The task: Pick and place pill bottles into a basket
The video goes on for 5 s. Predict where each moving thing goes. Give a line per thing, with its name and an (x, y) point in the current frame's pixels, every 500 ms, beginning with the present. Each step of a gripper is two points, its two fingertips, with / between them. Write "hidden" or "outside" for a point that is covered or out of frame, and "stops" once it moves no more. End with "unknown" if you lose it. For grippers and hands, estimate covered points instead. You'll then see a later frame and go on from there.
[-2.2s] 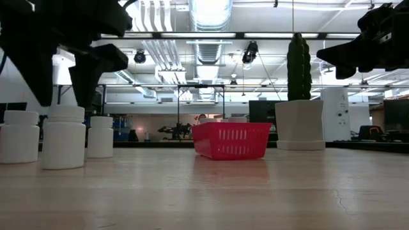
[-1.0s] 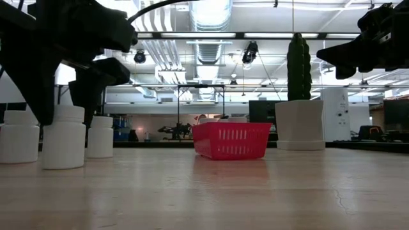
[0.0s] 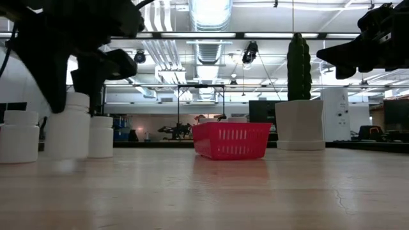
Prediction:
white pill bottle: (68, 127) (107, 103) (140, 85) (147, 85) (155, 88) (180, 89) (203, 85) (215, 94) (220, 105) (222, 116) (213, 121)
robot's left gripper: (86, 114)/(65, 109) (121, 85)/(106, 79) (149, 75)/(139, 69) (154, 78)/(145, 73) (161, 79)/(153, 75) (183, 83)/(179, 80) (201, 82)/(197, 79) (219, 82)/(215, 79) (223, 91)/(219, 89) (225, 107)/(220, 106) (216, 111)/(212, 110)

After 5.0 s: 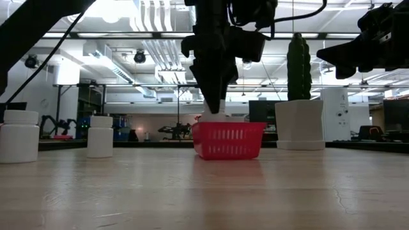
white pill bottle: (213, 121) (197, 122) (202, 122) (207, 122) (213, 121) (220, 121) (222, 121) (217, 133) stops
red plastic basket: (228, 141) (208, 141) (207, 141) stops
white pill bottle: (235, 135) (224, 135) stops
robot's left gripper: (216, 111)/(212, 110) (199, 113)/(195, 112) (205, 110)/(200, 110) (212, 109)/(208, 108) (216, 112)/(212, 111) (221, 111)/(217, 110) (225, 111)/(221, 110) (226, 110)/(222, 108) (205, 97)/(199, 96) (186, 113)/(179, 112) (194, 117)/(187, 115)

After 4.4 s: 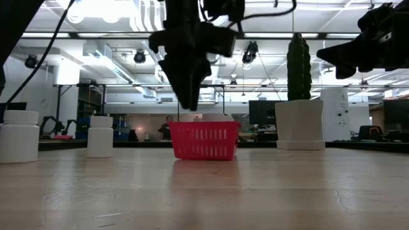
white pill bottle: (19, 137) (19, 137) (19, 137) (19, 137) (19, 137) (19, 137) (19, 137) (19, 137) (17, 138) (12, 142) (7, 146)
robot's left gripper: (192, 108)/(185, 106) (190, 118)/(182, 116) (203, 115)/(195, 113) (205, 115)/(197, 112) (189, 96)/(173, 100) (180, 85)/(168, 80) (137, 75)/(118, 73) (69, 92)/(47, 86) (36, 97)/(10, 89) (31, 108)/(4, 101) (33, 113)/(8, 109)

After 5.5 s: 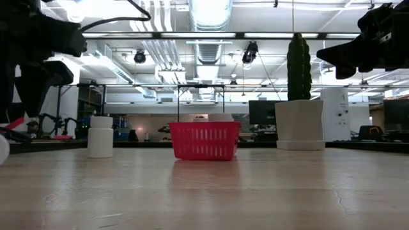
white pill bottle: (0, 149) hidden hidden hidden (8, 151) (8, 151) (25, 138) (56, 113) (86, 87) (115, 73) (172, 42)
robot's left gripper: (31, 112)/(5, 105) (5, 98)/outside outside outside outside (21, 147)/outside (4, 159)/outside (16, 143)/outside (73, 118)/(46, 120) (141, 81)/(125, 79) (185, 56)/(173, 50)

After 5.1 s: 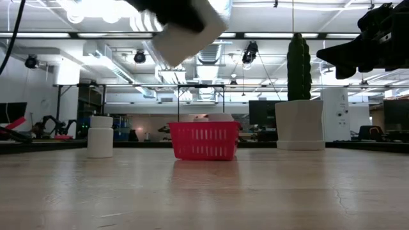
white pill bottle: (190, 31) (246, 0) hidden hidden hidden (223, 2) (221, 7) (220, 6) (219, 4) (219, 1) (219, 0)
robot's left gripper: (209, 36)/(201, 28) outside outside outside (220, 2)/outside (223, 5)/outside (222, 10)/outside (219, 7)/outside (220, 0)/outside outside outside
robot's right gripper: (317, 55)/(317, 55) (317, 51)/(317, 51) (316, 48)/(316, 48) (317, 31)/(317, 31) (282, 34)/(281, 34) (236, 29)/(237, 28) (234, 32)/(237, 26) (231, 12)/(238, 8) outside outside outside

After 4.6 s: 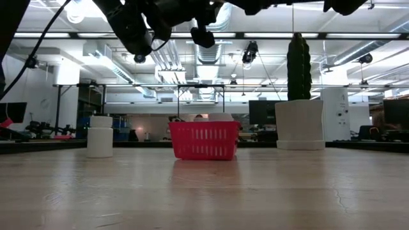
robot's right gripper: outside outside outside outside outside outside outside outside (226, 2)/outside outside outside

